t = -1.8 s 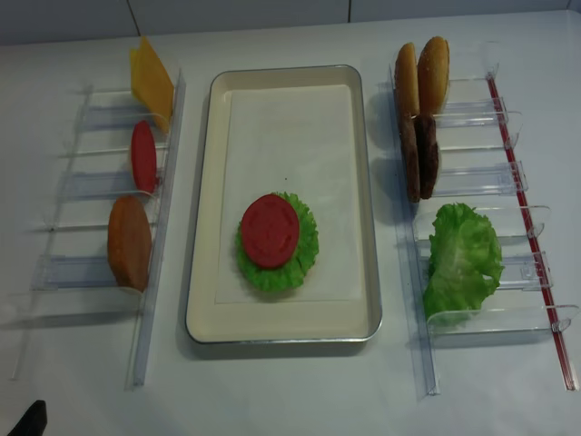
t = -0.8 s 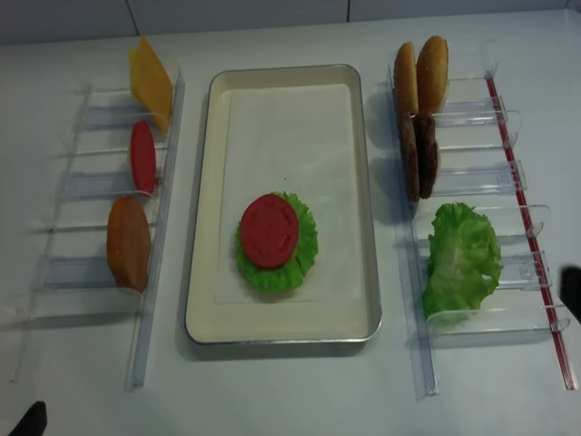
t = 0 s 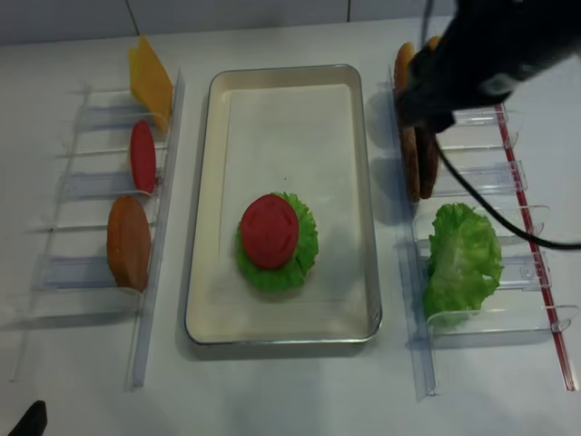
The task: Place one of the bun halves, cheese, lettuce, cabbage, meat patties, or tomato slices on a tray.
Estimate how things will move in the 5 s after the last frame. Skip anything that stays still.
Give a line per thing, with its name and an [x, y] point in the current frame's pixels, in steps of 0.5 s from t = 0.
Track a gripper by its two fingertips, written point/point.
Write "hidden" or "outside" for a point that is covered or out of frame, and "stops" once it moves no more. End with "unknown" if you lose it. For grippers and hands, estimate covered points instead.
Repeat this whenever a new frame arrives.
brown meat patty: [410, 158] [410, 158] [410, 158] [411, 158] [412, 158] [392, 128] [346, 159] [305, 193] [277, 210] [268, 207] [269, 216]
right gripper: [402, 118]/[436, 128] [380, 132]/[420, 129] [379, 144]/[422, 140] [382, 152]/[422, 148] [403, 151]/[420, 149] [384, 108]/[400, 107] [351, 142]/[354, 135] [318, 176]/[314, 167] [290, 191]/[287, 182] [280, 188]/[277, 179] [281, 197]/[278, 188]

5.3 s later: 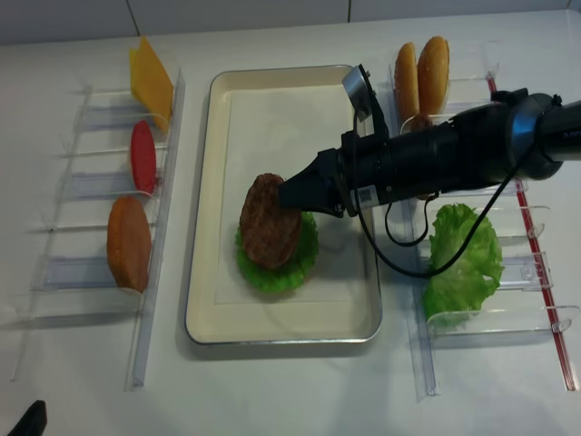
right gripper: [281, 202]/[279, 193] [284, 204]/[274, 187] [286, 204]/[274, 186] [287, 203]/[275, 184] [294, 202]/[287, 187] [357, 126]/[349, 111] [468, 116]/[461, 95] [521, 136]/[516, 113] outside outside outside

